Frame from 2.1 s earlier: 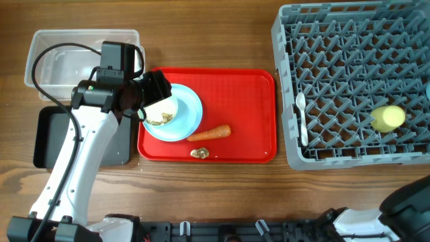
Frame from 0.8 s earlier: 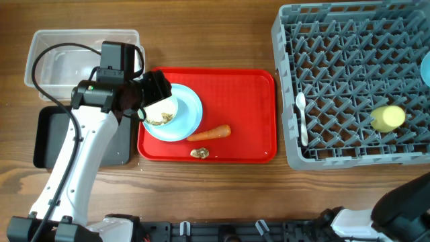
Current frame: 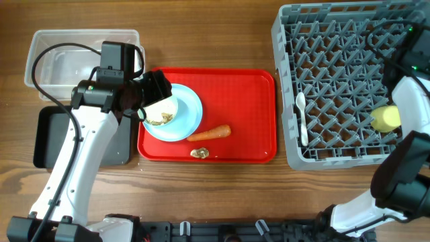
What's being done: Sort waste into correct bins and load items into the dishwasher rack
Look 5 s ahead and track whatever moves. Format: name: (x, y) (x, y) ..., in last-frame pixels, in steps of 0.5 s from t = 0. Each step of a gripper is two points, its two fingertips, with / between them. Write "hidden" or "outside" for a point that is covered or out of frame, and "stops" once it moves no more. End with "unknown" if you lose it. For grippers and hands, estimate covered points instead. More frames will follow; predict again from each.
light blue bowl: hidden hidden (405, 73) hidden (390, 76) stops
pale green bowl: (159, 108) (159, 108) (159, 108) (159, 108) (159, 108) (160, 108) (164, 108) (161, 112) (149, 117) (121, 117) (111, 118)
rice and food leftovers: (159, 113) (159, 113) (159, 113) (159, 113) (159, 113) (161, 113) (164, 113) (161, 117) (150, 121) (121, 121) (107, 129)
robot's left gripper: (147, 96)/(170, 86) (147, 96)/(170, 86) (147, 96)/(170, 86) (146, 97)/(170, 86) (147, 98)/(171, 88) (172, 101)/(191, 95) (184, 105)/(184, 105) (180, 105)/(180, 105) (169, 106)/(169, 106) (128, 103)/(128, 103) (112, 105)/(112, 105)
robot's right gripper: outside (420, 71)/(420, 72) (386, 73)/(403, 79) (312, 59)/(333, 61) (249, 92)/(270, 90) (250, 101)/(271, 101) stops

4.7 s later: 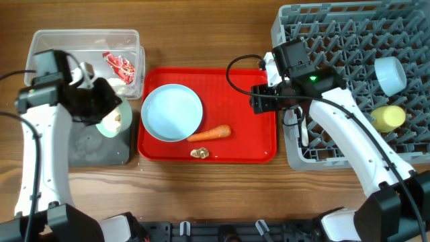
pale green bowl: (114, 118) (110, 118) (105, 111) (103, 110) (102, 109) (101, 108) (101, 107) (113, 107) (148, 102) (202, 97) (223, 101)
rice and food leftovers: (112, 122) (104, 133) stops
robot's left gripper: (120, 101)/(120, 101) (108, 109)/(108, 109) (95, 105)/(95, 104) (93, 103)/(93, 103) (93, 103)/(93, 103) (93, 103)/(93, 103) (94, 104)/(94, 104) (94, 104)/(94, 104) (144, 98)/(144, 98) (220, 100)/(220, 100) (235, 105)/(235, 105)
robot's right gripper: (250, 103)/(272, 103) (251, 104)/(272, 104) (251, 105)/(273, 105) (251, 105)/(273, 105) (251, 105)/(273, 105) (251, 105)/(273, 106) (251, 106)/(273, 106) (252, 106)/(273, 106) (252, 106)/(274, 107) (270, 108)/(291, 112) (280, 101)/(302, 108)

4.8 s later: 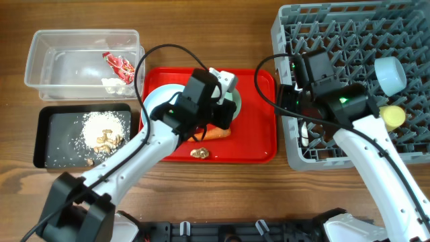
pale green bowl: (223, 103) (224, 99) (225, 96) (241, 82) (269, 58) (311, 33) (386, 15) (397, 35) (385, 42) (364, 53) (357, 59)
robot's left gripper: (235, 108)/(235, 108) (231, 105)/(236, 107) (184, 101)/(198, 102) (157, 106)/(177, 103) stops
robot's right gripper: (279, 101)/(302, 107) (277, 97)/(303, 105) (256, 82)/(280, 88) (236, 98)/(247, 100) (253, 87)/(254, 87) (350, 31)/(350, 31) (426, 14)/(426, 14) (419, 38)/(419, 38) (390, 37)/(390, 37) (363, 53)/(375, 52) (346, 48)/(371, 46)

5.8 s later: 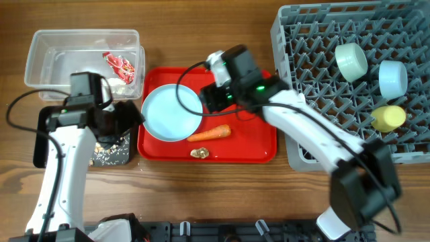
light blue plate: (172, 112) (172, 112) (184, 101) (241, 78) (328, 49) (345, 45) hidden (301, 50) stops
robot's left gripper: (121, 134)/(143, 118) (109, 140)/(132, 118) (109, 140)/(132, 118) (109, 140)/(132, 118) (109, 140)/(132, 118) (109, 139)/(132, 117) (109, 139)/(132, 117) (109, 139)/(133, 117) (126, 125)/(153, 109) (195, 118)/(222, 130) (203, 130)/(219, 141)
robot's right gripper: (199, 98)/(219, 92) (193, 112)/(204, 111) (207, 103)/(208, 103) (266, 44)/(267, 44) (376, 39)/(376, 39) (354, 53)/(354, 53) (336, 55)/(336, 56) (292, 70)/(315, 69) (291, 81)/(323, 81) (305, 87)/(341, 96) (309, 86)/(344, 97)

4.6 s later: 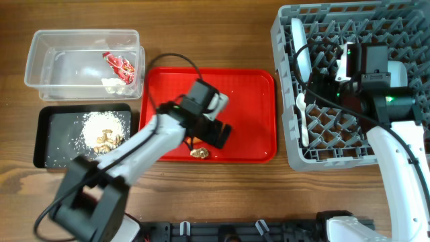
orange carrot: (210, 134) (210, 134) hidden (128, 124) (90, 128) (67, 143) (74, 148) (75, 149) (72, 145) stops
robot's left gripper: (201, 123)/(227, 137) (202, 130)/(216, 138) (200, 126)/(207, 130) (156, 111)/(163, 111) (81, 123)/(85, 120) (67, 142)/(70, 138) (72, 153)/(80, 140) (71, 139)/(83, 121) (143, 110)/(169, 100) (186, 145)/(213, 148) (194, 152)/(205, 153)

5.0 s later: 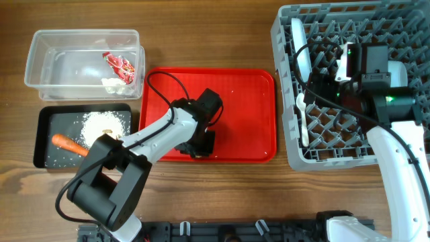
orange carrot: (72, 145) (72, 145) (74, 147) (74, 147) (71, 153) (69, 157) stops
brown food scrap: (200, 153) hidden hidden hidden hidden (77, 125) hidden (77, 125) stops
robot's left gripper: (194, 152)/(205, 153) (157, 119)/(169, 116) (84, 110)/(95, 101) (71, 124)/(81, 114) (72, 139)/(84, 125) (65, 128)/(79, 112) (128, 96)/(156, 89) (140, 144)/(173, 140) (132, 132)/(167, 134) (123, 147)/(160, 152) (124, 151)/(160, 156)
robot's right gripper: (308, 86)/(344, 97) (308, 87)/(344, 97) (308, 87)/(344, 97) (308, 87)/(344, 97) (308, 87)/(344, 97) (308, 87)/(344, 97) (297, 80)/(331, 90) (286, 109)/(318, 118) (314, 125)/(348, 133) (326, 133)/(357, 145) (325, 136)/(356, 148)

